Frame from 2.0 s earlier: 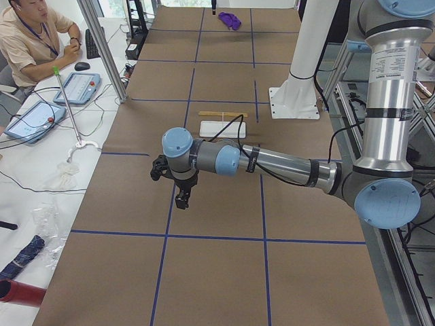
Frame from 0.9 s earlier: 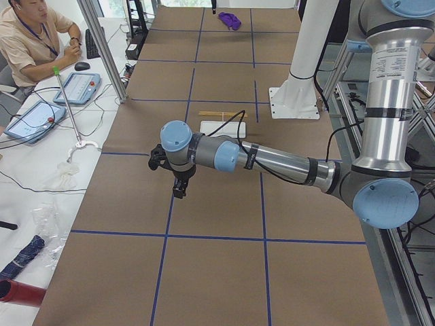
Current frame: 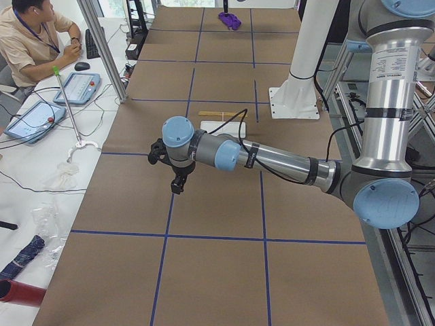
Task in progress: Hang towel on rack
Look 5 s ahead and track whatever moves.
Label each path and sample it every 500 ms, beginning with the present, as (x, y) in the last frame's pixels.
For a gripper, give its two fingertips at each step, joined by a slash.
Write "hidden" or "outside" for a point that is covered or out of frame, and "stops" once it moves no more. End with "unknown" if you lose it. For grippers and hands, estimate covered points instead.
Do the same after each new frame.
purple towel: (230, 20) (230, 20) (230, 20) (230, 20) (230, 20) (224, 19) (218, 18) (218, 34) (218, 51) (218, 67) (219, 71)
robot's left gripper: (181, 190)/(191, 169) (180, 185)/(190, 165) (180, 181)/(190, 161) (180, 181)/(189, 160) (180, 182)/(189, 161) (179, 181)/(189, 161) (177, 168)/(186, 148) (183, 137)/(188, 116) (186, 103)/(187, 84) (199, 81)/(194, 64) (207, 77)/(200, 62)
robot's right gripper: (225, 15)/(225, 9) (220, 11)/(221, 6) (223, 11)/(224, 6) (226, 12)/(228, 8) (227, 11)/(227, 11) (222, 10)/(222, 10) (215, 6)/(215, 6) (206, 20)/(206, 20) (209, 43)/(209, 43) (218, 57)/(218, 57) (218, 59)/(219, 59)

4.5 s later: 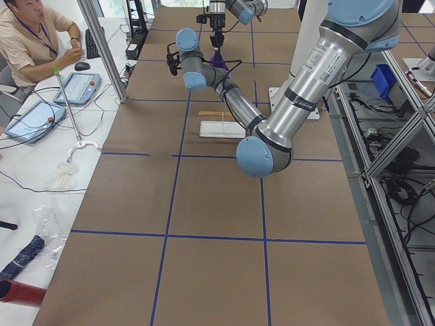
purple towel: (218, 67) (219, 71) (219, 75) (219, 78) (218, 79) (214, 85) (209, 92) (205, 98) (206, 106) (207, 112) (208, 114)
robot's left gripper: (198, 82)/(194, 65) (206, 77)/(199, 61) (211, 78)/(201, 65) (214, 78)/(203, 67) (214, 77)/(204, 67) (210, 73)/(209, 72) (209, 74)/(209, 73) (207, 82)/(207, 82) (210, 101)/(210, 101) (207, 116)/(207, 116) (207, 123)/(206, 121)
robot's right gripper: (217, 56)/(217, 56) (219, 59)/(219, 59) (218, 60)/(218, 60) (217, 60)/(217, 60) (216, 60)/(216, 60) (216, 59)/(216, 59) (217, 59)/(218, 59) (219, 51)/(221, 51) (213, 44)/(217, 43) (211, 43)/(215, 42) (210, 42)/(214, 41)

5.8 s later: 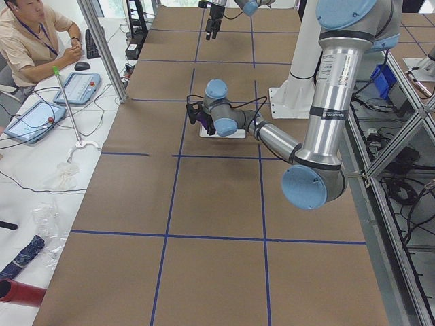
robot's left gripper: (208, 133)/(204, 117) (198, 147)/(199, 130) (183, 175)/(192, 159) (168, 210)/(181, 192) (173, 215)/(182, 192) (184, 221)/(191, 198) (187, 212)/(195, 189) (184, 207)/(193, 184) stops
robot's right gripper: (207, 40)/(213, 39) (205, 33)/(210, 30) (208, 24)/(211, 18) (213, 11)/(213, 5) (214, 6)/outside (214, 7)/(213, 0) (213, 10)/(213, 4) (212, 11)/(212, 6) stops

